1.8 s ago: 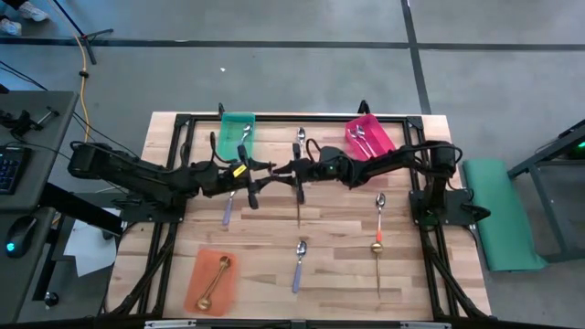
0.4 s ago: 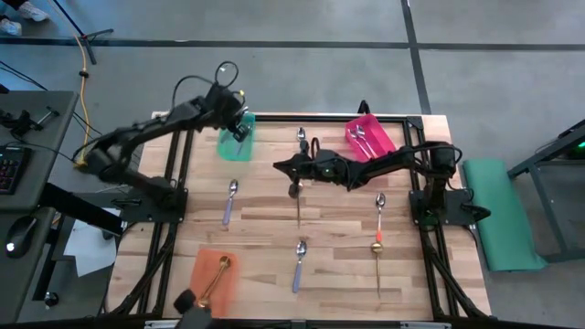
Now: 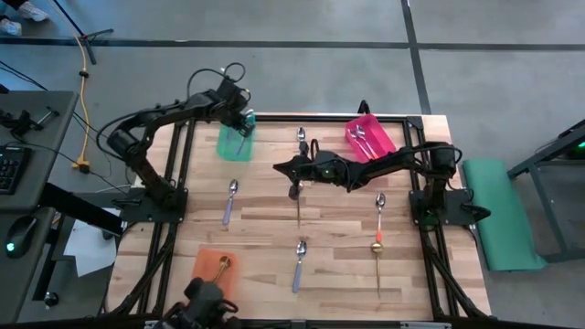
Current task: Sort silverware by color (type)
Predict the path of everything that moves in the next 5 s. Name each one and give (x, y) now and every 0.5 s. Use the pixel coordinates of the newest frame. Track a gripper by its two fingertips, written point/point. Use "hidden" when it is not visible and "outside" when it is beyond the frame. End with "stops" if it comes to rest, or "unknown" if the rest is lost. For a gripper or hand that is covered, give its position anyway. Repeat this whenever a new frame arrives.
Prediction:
robot's left gripper: (243, 123)/(243, 123) (243, 124)/(244, 126) (242, 119)/(244, 121) (244, 118)/(245, 120) (245, 154)/(245, 154) (247, 169)/(247, 169) (249, 183)/(249, 183) (249, 188)/(249, 188) stops
robot's right gripper: (273, 167)/(273, 167) (274, 168)/(274, 168) (274, 168)/(274, 168) (274, 168)/(274, 168) (276, 168)/(276, 168) (283, 181)/(283, 180) (295, 198)/(298, 192) stops

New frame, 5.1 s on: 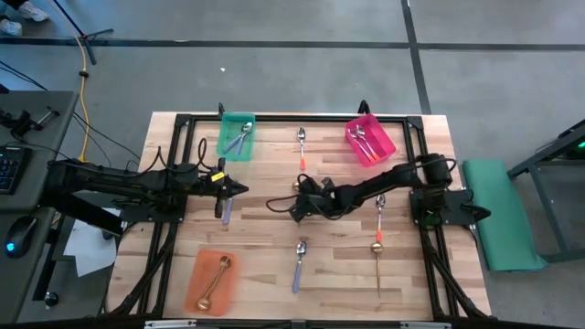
gold spoon: (298, 203) (298, 203) (293, 202) (273, 196) (258, 191) (255, 194) (256, 194) (256, 195) (258, 197) (255, 211) (234, 242)
robot's left gripper: (248, 189)/(248, 189) (248, 189)/(248, 189) (248, 192)/(248, 192) (246, 193)/(246, 194) (245, 192)/(245, 196) (248, 187)/(246, 199) (270, 196)/(267, 208) (271, 199)/(271, 200) (271, 200)/(271, 201) (261, 210)/(261, 211) (235, 244)/(235, 245)
robot's right gripper: (297, 196)/(302, 192) (296, 194)/(300, 190) (293, 194)/(293, 194) (273, 190)/(273, 190) (259, 190)/(259, 190) (257, 196)/(257, 196) (258, 195)/(258, 195) (259, 195)/(259, 195) (258, 193)/(260, 186) (280, 183)/(280, 183) (290, 189)/(290, 189)

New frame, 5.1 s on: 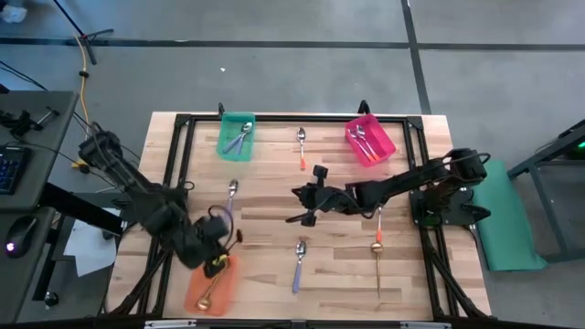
gold spoon: (229, 249) (225, 259) (220, 270) (216, 281) stops
robot's left gripper: (228, 252)/(228, 253) (211, 276)/(211, 276) (211, 282)/(212, 282) (212, 281)/(214, 286) (241, 245)/(241, 245) (254, 232)/(254, 232) (262, 216)/(262, 216) (250, 184)/(250, 184) (257, 180)/(257, 180) stops
robot's right gripper: (292, 190)/(292, 190) (295, 195)/(295, 195) (295, 199)/(295, 199) (295, 198)/(295, 198) (285, 193)/(285, 193) (295, 185)/(295, 185) (299, 180)/(299, 180) (307, 154)/(307, 154) (318, 154)/(318, 154) (303, 144)/(308, 141) (300, 148)/(305, 146)

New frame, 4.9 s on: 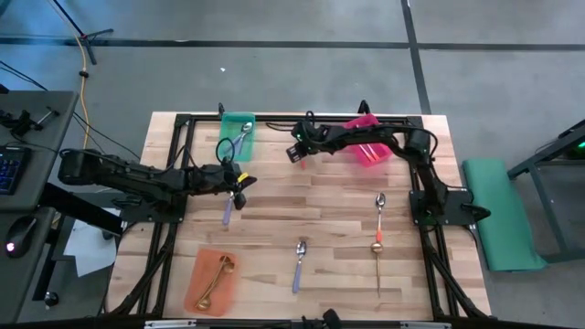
orange-handled spoon: (302, 148) (305, 149) (336, 146) (361, 144) stops
blue-handled spoon: (229, 202) (229, 202) (229, 202) (229, 202) (229, 202) (229, 202) (229, 202) (229, 202) (228, 201) (226, 195) (223, 180)
robot's left gripper: (256, 180)/(256, 180) (257, 183)/(257, 183) (256, 183)/(256, 183) (256, 183)/(256, 183) (256, 183)/(256, 183) (259, 186)/(259, 186) (247, 192)/(247, 192) (228, 195)/(229, 196) (226, 193)/(231, 198) (228, 196)/(228, 197) (229, 175)/(229, 175)
robot's right gripper: (299, 148)/(305, 145) (304, 149)/(305, 149) (313, 143)/(313, 143) (361, 133)/(361, 133) (366, 137)/(366, 137) (358, 135)/(360, 133) (325, 128)/(325, 128) (307, 155)/(307, 155) (305, 161)/(305, 161) stops

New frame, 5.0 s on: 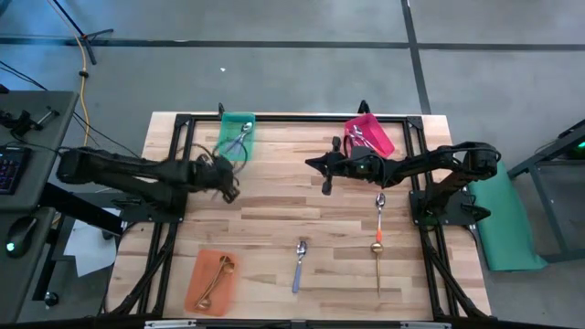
blue-handled spoon: (223, 180) (230, 142) (234, 135) (237, 137) stops
robot's left gripper: (229, 175)/(229, 175) (235, 135)/(235, 135) (236, 130)/(236, 130) (239, 131)/(239, 131) (239, 125)/(240, 126) (255, 149)/(255, 149) (254, 178)/(254, 178) (254, 184)/(254, 184) (254, 189)/(254, 189) stops
robot's right gripper: (305, 162)/(305, 162) (306, 163)/(306, 163) (306, 164)/(306, 164) (306, 164)/(306, 164) (306, 164)/(306, 164) (309, 174)/(309, 174) (330, 200)/(330, 200) (358, 212)/(358, 212) (377, 207)/(383, 205) (377, 206)/(380, 206) (378, 205)/(378, 205)

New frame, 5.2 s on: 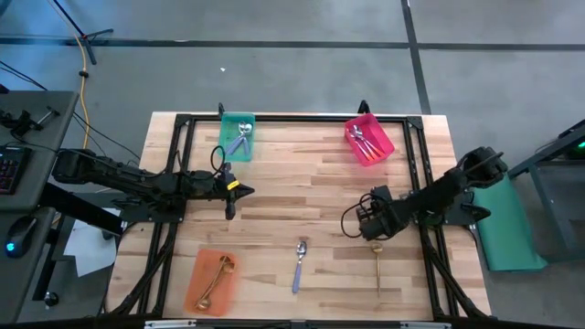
orange-handled spoon: (362, 144) (362, 144) (362, 144) (362, 144) (354, 154) (341, 168) (339, 170) hidden hidden hidden hidden
orange-handled spoon: hidden hidden (369, 138) (367, 141) (358, 151) (344, 166) (342, 167) hidden hidden hidden hidden
pink plastic basket: (369, 140) (369, 140) (369, 140) (369, 140) (360, 149) (344, 164) (342, 167) (345, 160) (349, 153) (353, 148) (356, 146)
robot's right gripper: (377, 202)/(377, 202) (367, 176)/(367, 176) (361, 130)/(361, 130) (360, 137)/(360, 137) (356, 138)/(360, 134) (341, 171)/(344, 165) (341, 162)/(343, 159) (323, 189)/(323, 189) (331, 169)/(331, 169) (340, 157)/(340, 157) (348, 166)/(348, 166)

